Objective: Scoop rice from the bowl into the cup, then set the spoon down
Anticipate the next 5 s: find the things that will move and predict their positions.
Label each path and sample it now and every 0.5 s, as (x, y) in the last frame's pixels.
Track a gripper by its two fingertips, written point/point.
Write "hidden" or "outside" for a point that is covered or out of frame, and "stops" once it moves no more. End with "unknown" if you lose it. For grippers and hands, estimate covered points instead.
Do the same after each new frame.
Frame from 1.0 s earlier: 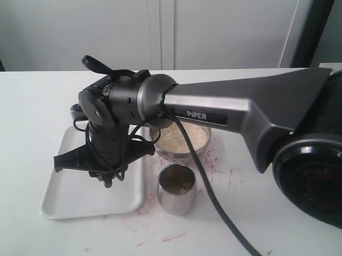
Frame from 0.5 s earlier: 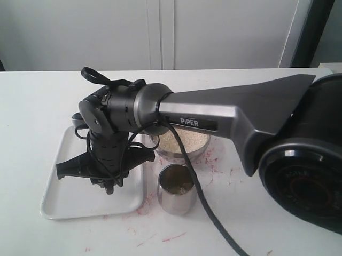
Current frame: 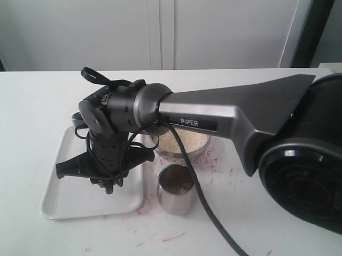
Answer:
brown wooden spoon: (100, 161) (100, 161) (100, 164) (100, 168) stops
robot's right gripper: (103, 184)/(113, 182) (102, 184)/(113, 182) (101, 184)/(113, 181) (96, 157)/(96, 157) (88, 108)/(89, 108) (103, 85)/(103, 85) (154, 70)/(154, 70) (237, 91)/(237, 91) (300, 126)/(301, 125) (331, 172)/(331, 172) (287, 235)/(287, 235)

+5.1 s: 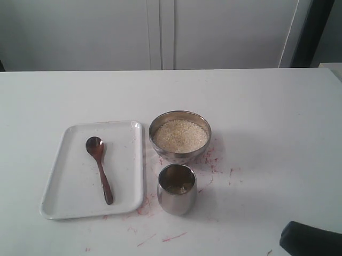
robot's right gripper: (286, 236)/(286, 236) (277, 242)/(278, 242) (277, 242)/(278, 242) (277, 243)/(277, 242) (283, 231)/(283, 231) (312, 194)/(312, 193) outside outside outside stops

